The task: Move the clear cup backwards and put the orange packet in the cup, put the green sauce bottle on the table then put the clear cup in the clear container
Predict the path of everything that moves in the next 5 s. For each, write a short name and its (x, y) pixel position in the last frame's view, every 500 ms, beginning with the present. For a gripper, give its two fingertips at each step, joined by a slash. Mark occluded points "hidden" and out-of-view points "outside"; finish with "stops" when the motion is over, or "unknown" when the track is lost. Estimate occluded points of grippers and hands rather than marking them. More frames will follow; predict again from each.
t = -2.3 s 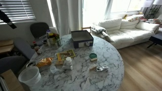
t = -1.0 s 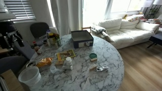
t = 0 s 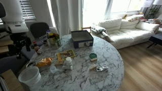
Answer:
clear plastic cup: (30, 77) (30, 77) (30, 77) (31, 77) (31, 74) (31, 63) (32, 52) (33, 47) (37, 45) (41, 47) (44, 48)
gripper: (21, 59)/(29, 52) (21, 66)/(33, 60) (29, 70)/(41, 63) (34, 71)/(42, 67) (39, 70)/(40, 69) (36, 65)/(36, 65) (35, 46)/(36, 46) (35, 42)/(35, 42) (37, 41)/(38, 40) (44, 41)/(44, 41) (45, 45)/(45, 44)

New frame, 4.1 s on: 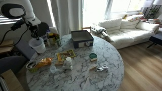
clear plastic cup: (37, 45) (41, 47) (45, 48) (46, 49) stops
orange packet: (45, 62) (45, 62) (45, 62) (45, 62) (45, 62) (45, 62) (45, 62) (45, 62) (43, 63) (43, 63) (47, 55)
gripper: (38, 40)/(39, 40) (45, 42)/(45, 42) (45, 45)/(45, 44) (48, 39)/(47, 36) (45, 43)/(45, 37) (41, 51)/(42, 44) (40, 57)/(42, 49) (42, 64)/(43, 55) (44, 66)/(45, 59) (45, 63)/(45, 62) (47, 56)/(47, 56)

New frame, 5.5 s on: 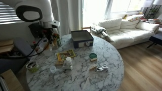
orange packet: (50, 43) (45, 37) (43, 37) (44, 42) (45, 44) (45, 46) (45, 46) (46, 47) (44, 47) (44, 46) (44, 46)
gripper: (51, 44)/(51, 44) (47, 34)/(47, 34) (45, 34)/(44, 34) (45, 38)/(45, 38) (45, 40)/(45, 40) (46, 42)/(45, 42) (46, 44)/(46, 44) (48, 45)/(46, 46) (50, 44)/(43, 47) (50, 45)/(41, 47) (50, 44)/(42, 45)

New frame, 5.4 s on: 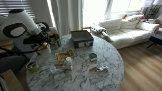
green sauce bottle: (58, 41) (58, 41) (58, 41) (58, 41) (58, 41) (58, 41) (58, 41) (58, 41) (58, 40) (58, 38) (58, 35)
gripper: (50, 44)/(42, 45) (52, 35)/(44, 36) (52, 33)/(44, 33) (55, 34)/(48, 34) (56, 34)/(49, 33) (59, 36)/(53, 35) (60, 36)/(54, 35) (58, 36)/(55, 35) (58, 35)/(56, 35) (58, 32)/(56, 32) (58, 27)/(56, 26)

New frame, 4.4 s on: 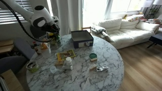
green sauce bottle: (58, 38) (58, 35) (59, 33) (64, 35) (72, 42) (73, 50) (73, 52) (73, 53) (72, 55) stops
gripper: (58, 33)/(56, 32) (58, 28)/(56, 27) (59, 25)/(56, 24) (66, 26)/(64, 25) (73, 35)/(72, 34) (74, 43)/(73, 42) (75, 48)/(74, 46) (74, 48)/(73, 45) (71, 41)/(67, 38) (59, 36)/(54, 33) (48, 43)/(42, 38)

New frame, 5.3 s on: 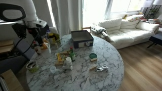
clear plastic cup: (45, 51) (45, 51) (45, 51) (45, 51) (45, 51) (45, 51) (44, 51) (45, 51) (49, 46) (49, 39) (49, 32)
orange packet: (45, 45) (45, 45) (45, 45) (45, 45) (44, 45) (44, 45) (42, 45) (44, 45) (47, 40) (46, 33) (46, 26)
gripper: (41, 46)/(37, 41) (40, 46)/(35, 41) (35, 49)/(33, 43) (37, 51)/(36, 45) (39, 52)/(39, 47) (40, 52)/(40, 50) (41, 50)/(41, 50) (42, 50)/(42, 50) (47, 45)/(47, 44) (49, 35)/(48, 34) (48, 31)/(48, 30)

